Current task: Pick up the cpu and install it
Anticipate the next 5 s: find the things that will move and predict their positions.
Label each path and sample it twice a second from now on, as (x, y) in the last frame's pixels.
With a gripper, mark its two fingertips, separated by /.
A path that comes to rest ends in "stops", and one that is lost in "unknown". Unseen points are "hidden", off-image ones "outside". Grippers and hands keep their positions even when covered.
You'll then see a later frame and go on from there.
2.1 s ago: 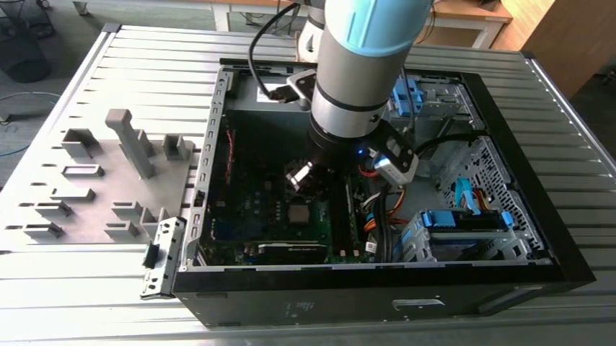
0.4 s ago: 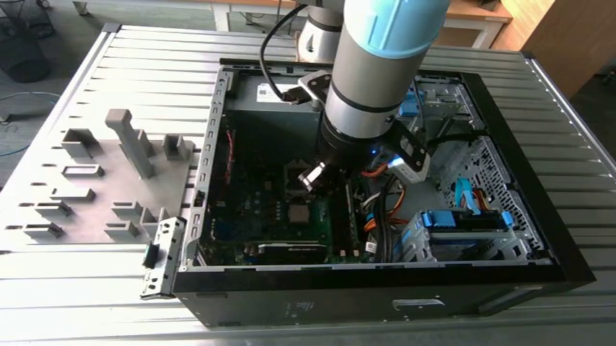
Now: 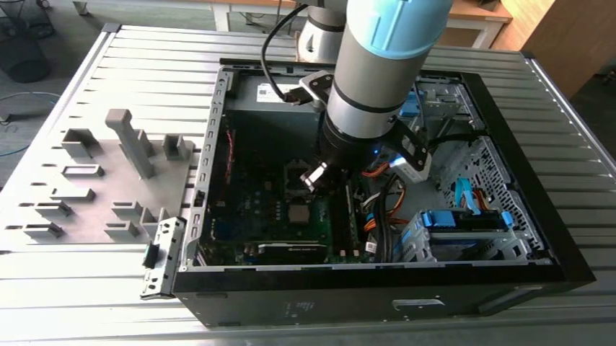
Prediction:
gripper: (337, 196)/(336, 196) (336, 195)/(336, 195) (336, 192)/(336, 193) (336, 192)/(336, 192) (338, 191)/(338, 191) (339, 188)/(338, 188) (338, 182)/(337, 183) (335, 182)/(334, 182) stops

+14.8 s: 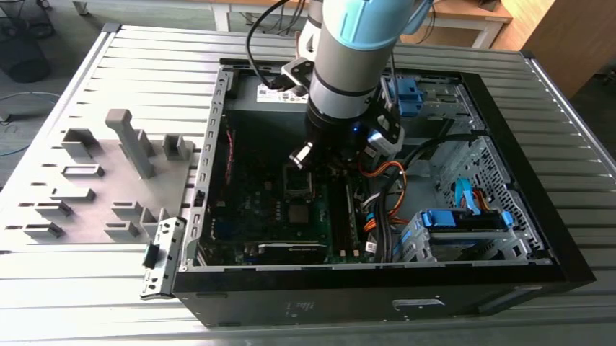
gripper: (321, 171)/(321, 171) (322, 171)/(321, 172) (322, 172)/(322, 172) (322, 173)/(322, 173) (322, 173)/(322, 173) (323, 174)/(322, 174) (323, 174)/(323, 175) (323, 176)/(323, 177) (324, 179)/(324, 179) (325, 181)/(324, 182) (326, 184)/(325, 184)

